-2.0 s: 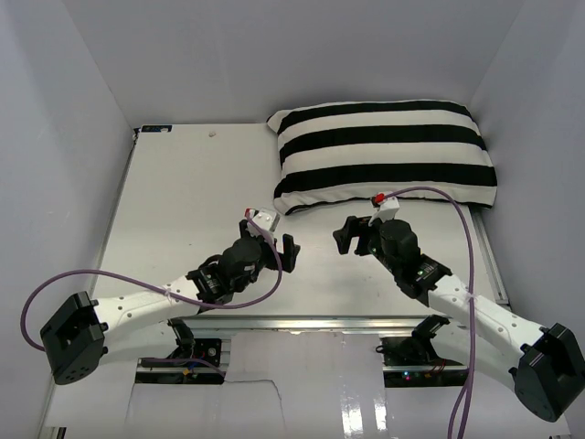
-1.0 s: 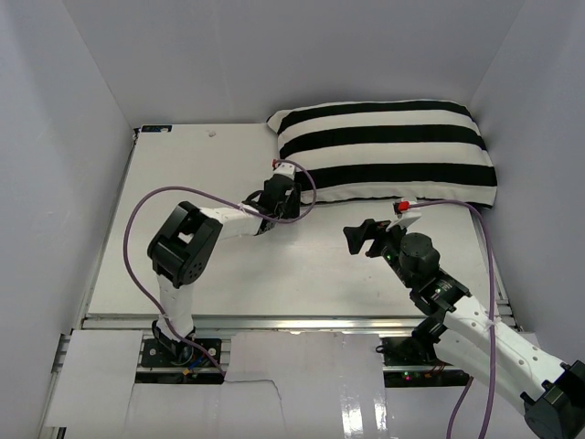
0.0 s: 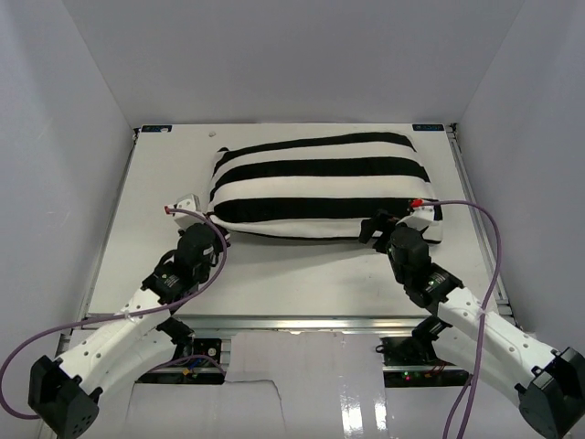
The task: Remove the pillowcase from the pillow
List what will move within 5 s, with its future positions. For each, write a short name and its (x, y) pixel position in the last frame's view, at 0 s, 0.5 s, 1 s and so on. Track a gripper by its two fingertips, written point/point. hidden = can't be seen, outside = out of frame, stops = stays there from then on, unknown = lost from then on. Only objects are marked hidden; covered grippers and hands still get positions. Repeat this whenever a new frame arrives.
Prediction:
black and white striped pillowcase: (324, 189) (318, 191) (317, 191) (317, 191) (316, 190) (306, 198) (317, 196) (316, 199) (302, 217) stops
robot's left gripper: (221, 225)/(221, 225) (213, 226)/(213, 226) (212, 227)/(212, 227) (211, 226)/(211, 226) (211, 226)/(211, 226) (198, 177)/(198, 177) (207, 144)/(207, 144) (204, 152)/(204, 152) (188, 144)/(188, 144) (193, 144)/(212, 133) (268, 151)/(296, 149)
robot's right gripper: (363, 221)/(389, 228) (404, 231)/(425, 248) (410, 233)/(429, 251) (412, 222)/(426, 234) (419, 224)/(419, 224) (454, 185)/(454, 185) (451, 155)/(451, 155) (450, 150)/(450, 150) (456, 155)/(456, 155) (392, 155)/(407, 162) (388, 166)/(407, 172)

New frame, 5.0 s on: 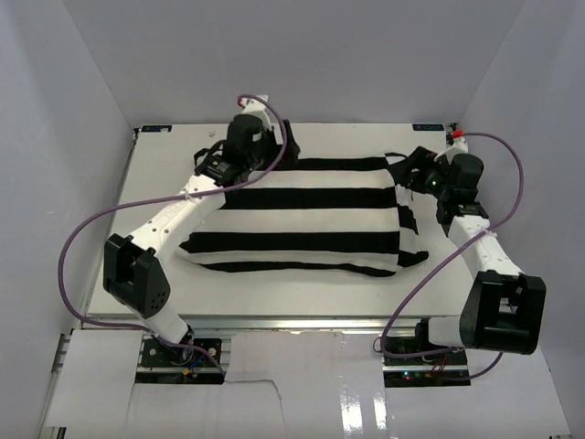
black and white striped pillowcase: (300, 215) (264, 212) (258, 210) stops
robot's left gripper: (269, 151)/(296, 149) (224, 179)/(249, 172) (300, 187)/(329, 194) (315, 206)/(333, 212) (326, 205)/(326, 205) (323, 205)/(323, 205) (324, 202)/(324, 202) (297, 200)/(297, 200) (297, 200)/(298, 200) (354, 191)/(372, 200) (334, 217)/(354, 227)
robot's right gripper: (388, 166)/(407, 172) (322, 204)/(341, 202) (339, 197)/(361, 195) (350, 228)/(368, 229) (353, 230)/(358, 231) (353, 204)/(370, 208) (327, 197)/(347, 201) (363, 211)/(363, 211) (370, 225)/(370, 225) (364, 220)/(364, 220) (367, 219)/(367, 219)

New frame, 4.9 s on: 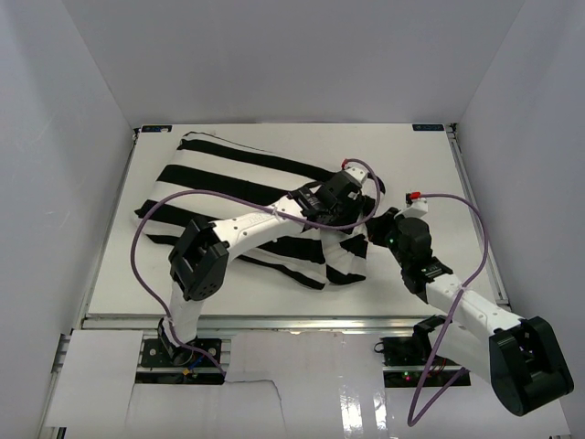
black and white striped pillowcase: (260, 209) (261, 209) (266, 205) (259, 196) (257, 193) (254, 190) (252, 189) (248, 187) (242, 184) stops
white pillow: (267, 209) (268, 209) (272, 204) (265, 195) (263, 192) (259, 188) (256, 187) (253, 186) (246, 182) stops
robot's left gripper: (334, 218)/(352, 226) (340, 224)/(340, 224) (346, 195)/(346, 195) (325, 168)/(325, 168) (324, 168)/(324, 168) (320, 152)/(320, 152) (322, 150)/(322, 150) (316, 154)/(316, 154) (304, 161)/(304, 161) (304, 156)/(304, 156) (303, 156)/(303, 156)
robot's right gripper: (367, 219)/(367, 219) (368, 225)/(368, 225) (366, 223)/(366, 223) (358, 214)/(358, 214) (351, 210)/(351, 210) (336, 215)/(336, 215) (335, 223)/(335, 223) (330, 219)/(330, 219) (320, 204)/(330, 200) (303, 207)/(316, 193) (308, 207)/(308, 207)

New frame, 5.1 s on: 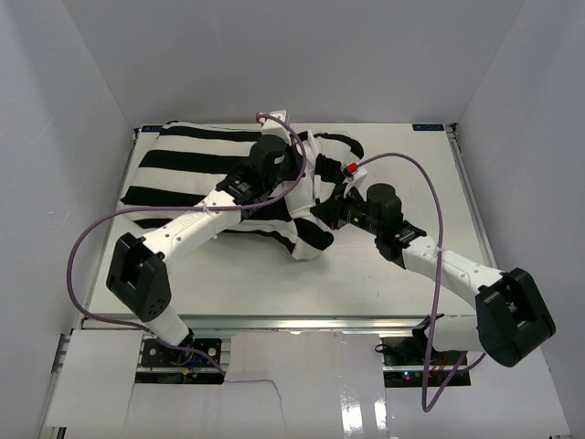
black and white striped pillowcase: (240, 182) (240, 183) (239, 187) (238, 199) stops
white pillow: (245, 181) (245, 181) (245, 186) (245, 196) (245, 197) (247, 197) (253, 197) (256, 197) (258, 189) stops
robot's left gripper: (303, 158)/(303, 158) (307, 147)/(307, 147) (307, 174)/(307, 174) (303, 189)/(303, 189) (304, 190)/(304, 190) (301, 199)/(301, 199) (296, 212)/(296, 212) (300, 201)/(300, 201) (312, 175)/(312, 175) (326, 181)/(326, 181) (326, 180)/(332, 179)
robot's right gripper: (310, 209)/(310, 209) (322, 225)/(322, 225) (325, 230)/(325, 230) (328, 216)/(338, 213) (319, 196)/(331, 194) (336, 188)/(336, 188) (357, 177)/(357, 177) (345, 168)/(358, 172) (354, 173)/(371, 176) (316, 196)/(332, 196) (316, 207)/(321, 206)

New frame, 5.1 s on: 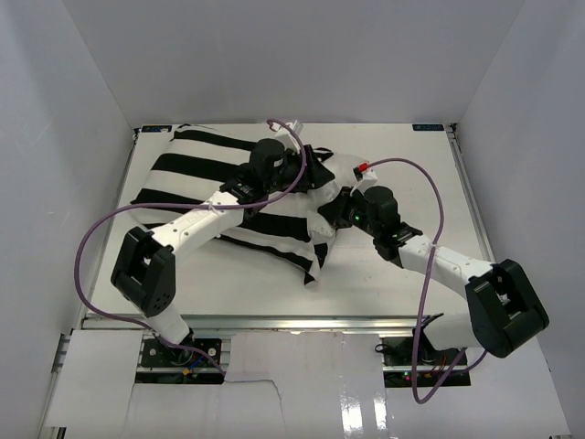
black and white striped pillowcase: (238, 197) (238, 199) (240, 199) (248, 197) (252, 198) (259, 200) (265, 201) (265, 201) stops
white pillow: (259, 190) (261, 193) (266, 194) (283, 193) (292, 194) (298, 195) (303, 197) (303, 197) (304, 196) stops
robot's left gripper: (323, 178)/(335, 177) (254, 181)/(278, 178) (257, 210)/(257, 210) (247, 199)/(247, 199) (244, 201)/(244, 201) (237, 204)/(242, 201) (208, 217)/(226, 205) (207, 240)/(222, 226) (214, 232)/(226, 219) (209, 241)/(220, 224) (167, 242)/(171, 219)
robot's right gripper: (318, 209)/(319, 209) (326, 218)/(326, 218) (333, 219)/(334, 219) (363, 211)/(364, 211) (375, 209)/(375, 209) (381, 208)/(381, 208) (387, 208)/(388, 209) stops

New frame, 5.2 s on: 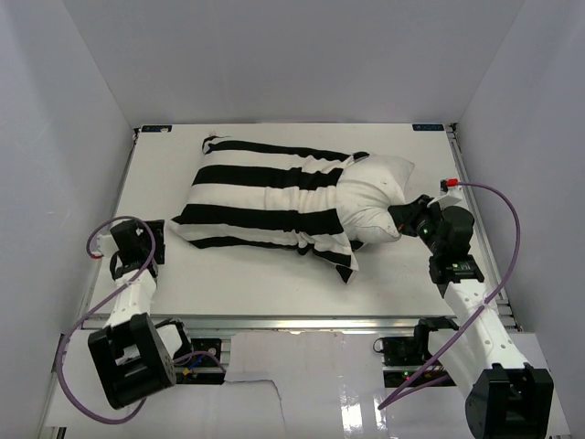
black and white striped pillowcase: (270, 200) (270, 200) (271, 199) (271, 203) (266, 211) (256, 219) (235, 225) (234, 224) (240, 225) (253, 231) (262, 235)
white pillow: (308, 196) (308, 196) (310, 195) (317, 197) (308, 202) (296, 207) (280, 216) (282, 213) (291, 211) (302, 215) (305, 218)
robot's left gripper: (164, 244)/(164, 221) (183, 239)/(183, 218) (178, 216)/(178, 216) (146, 206)/(146, 206) (135, 207)/(135, 207) (201, 145)/(219, 135) (293, 172)/(315, 173) (302, 171)/(302, 171) (256, 161)/(256, 161) (243, 171)/(247, 169) (213, 189)/(235, 183)
robot's right gripper: (391, 207)/(391, 207) (390, 207)/(390, 207) (394, 206)/(395, 206) (415, 204)/(415, 204) (418, 208)/(418, 208) (369, 203)/(369, 203) (355, 221)/(355, 221) (361, 218)/(361, 218) (383, 210)/(383, 210) (394, 213)/(395, 213) (417, 191)/(417, 191)

